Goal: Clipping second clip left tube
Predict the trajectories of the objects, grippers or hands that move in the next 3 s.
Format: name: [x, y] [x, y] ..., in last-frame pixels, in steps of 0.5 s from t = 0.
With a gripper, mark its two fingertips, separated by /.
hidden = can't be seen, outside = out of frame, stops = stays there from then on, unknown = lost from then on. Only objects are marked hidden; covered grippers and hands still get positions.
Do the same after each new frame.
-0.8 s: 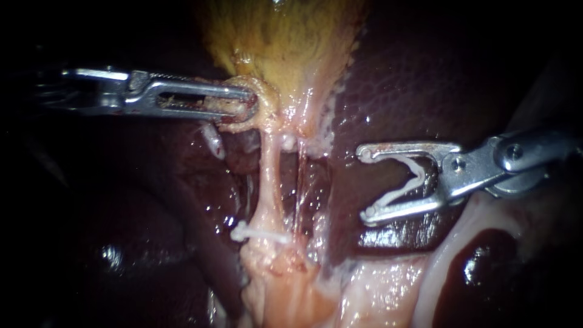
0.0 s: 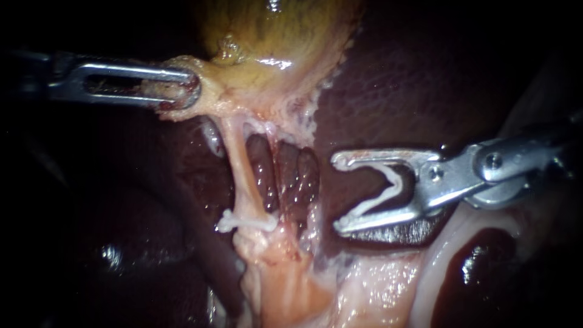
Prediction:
white surgical clip: [370, 192] [330, 195] [290, 198] [256, 215] [238, 237] [234, 244] [230, 243]
right gripper: [332, 159]/[335, 229] [297, 165]/[297, 229] [262, 171]/[259, 229] [227, 191]/[223, 248] [205, 213]/[201, 272] [199, 228]/[198, 268] [195, 237]/[197, 251]

